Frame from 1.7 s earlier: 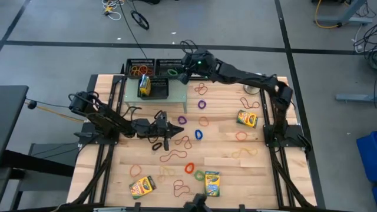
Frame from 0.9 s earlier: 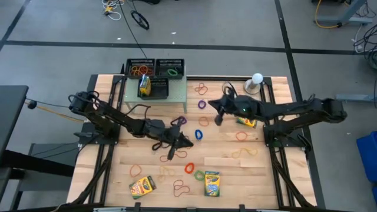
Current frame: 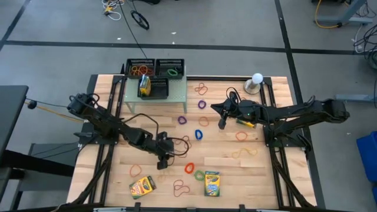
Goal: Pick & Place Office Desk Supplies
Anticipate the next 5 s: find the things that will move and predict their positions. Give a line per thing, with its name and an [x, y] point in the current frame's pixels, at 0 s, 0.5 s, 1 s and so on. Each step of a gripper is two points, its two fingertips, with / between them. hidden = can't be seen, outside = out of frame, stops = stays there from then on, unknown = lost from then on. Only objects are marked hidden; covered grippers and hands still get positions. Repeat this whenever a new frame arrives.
long red rubber band: [173, 155] [173, 155] [174, 154] [175, 150] [175, 148] [174, 150] [172, 150] [168, 135] [161, 95] [152, 63] [146, 64]
robot's left gripper: [174, 151]/[174, 156] [173, 146]/[174, 154] [173, 150]/[174, 156] [173, 150]/[173, 150] [173, 145]/[174, 148] [172, 147]/[174, 152] [172, 149]/[172, 149] [174, 134]/[174, 134] [167, 87]/[167, 88] [146, 54]/[146, 55] [140, 59]/[140, 59]

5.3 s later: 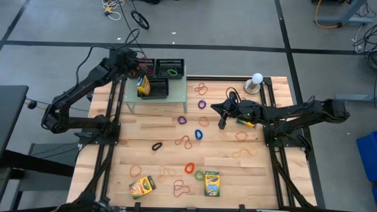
yellow crayon box: [247, 119] [247, 119] [247, 119] [247, 119] [247, 119] [247, 119] [247, 119] [247, 119] hidden [246, 119] [226, 121]
robot's left gripper: [137, 59]/[139, 60] [137, 57]/[141, 60] [134, 55]/[137, 58] [160, 90]/[160, 90] [174, 119]/[175, 119] [187, 138]/[187, 138] [192, 141]/[192, 142] stops
robot's right gripper: [211, 106]/[211, 105] [211, 106]/[211, 105] [211, 106]/[211, 105] [211, 106]/[211, 105] [210, 105]/[211, 104] [209, 103]/[210, 101] [206, 127]/[206, 126] [223, 141]/[225, 138] [245, 120]/[249, 120] [239, 114]/[240, 114] [226, 116]/[228, 115]

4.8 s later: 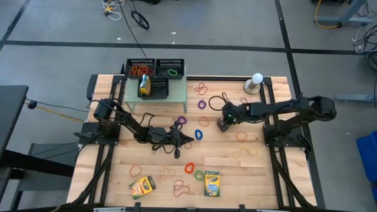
yellow crayon box: [227, 121] [224, 122] [224, 122] [224, 124] [222, 127] [210, 136] [203, 142] [201, 143] stops
robot's left gripper: [194, 139]/[194, 139] [194, 140]/[194, 141] [194, 140]/[194, 140] [194, 136]/[195, 137] [195, 137]/[195, 139] [194, 132]/[194, 135] [193, 130]/[193, 133] [193, 130]/[193, 133] [194, 132]/[194, 135] [192, 126]/[192, 129] [191, 126]/[193, 131]
robot's right gripper: [223, 119]/[224, 119] [228, 117]/[232, 114] [228, 118]/[231, 117] [228, 117]/[228, 117] [226, 120]/[226, 120] [211, 136]/[211, 135] [202, 142]/[202, 142] [201, 146]/[201, 144] [201, 149]/[201, 144] [220, 131]/[220, 131] [230, 120]/[230, 120]

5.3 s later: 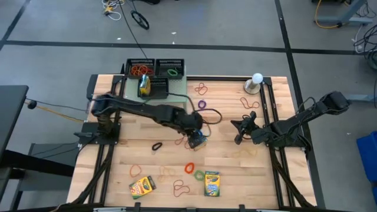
yellow crayon box: [200, 143] [200, 143] hidden hidden [193, 127] [182, 109] [164, 80] [156, 79] [151, 84] [148, 86] [147, 86]
robot's left gripper: [194, 129]/[198, 137] [199, 133]/[205, 142] [198, 135]/[203, 143] [198, 137]/[201, 144] [197, 131]/[199, 134] [169, 88]/[172, 90] [157, 68]/[160, 69] [149, 76]/[152, 77] [147, 77]/[151, 78] [146, 79]/[149, 80] [146, 80]/[149, 81]

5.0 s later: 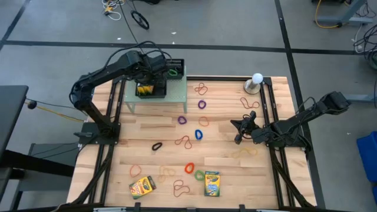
robot's left gripper: [146, 80]/[149, 81] [145, 80]/[149, 81] [143, 78]/[151, 82] [142, 72]/[150, 77] [154, 75]/[158, 80] [175, 115]/[175, 115] [185, 136]/[185, 136] [166, 145]/[166, 146] [154, 140]/[157, 145] stops

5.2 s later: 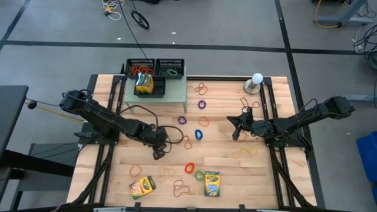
small orange rubber band: [204, 121] [204, 121] [204, 121] [204, 121] [204, 121] [204, 121] [204, 121] [204, 121] [204, 121] [202, 123] [197, 126]
robot's left gripper: [164, 144]/[164, 144] [187, 94]/[188, 95] [170, 59]/[171, 59] [169, 59]/[171, 61] [174, 61]/[176, 64] [185, 113]/[186, 114] [178, 121]/[178, 122] [177, 122]/[177, 122] [177, 122]/[177, 122] [179, 124]/[180, 127] [190, 125]/[192, 133]
robot's right gripper: [227, 117]/[227, 117] [227, 117]/[227, 117] [227, 117]/[227, 117] [227, 117]/[227, 117] [227, 117]/[227, 117] [226, 117]/[227, 116] [222, 119]/[222, 119] [208, 130]/[211, 128] [206, 123]/[208, 122] [207, 121]/[207, 121] [200, 124]/[200, 124]

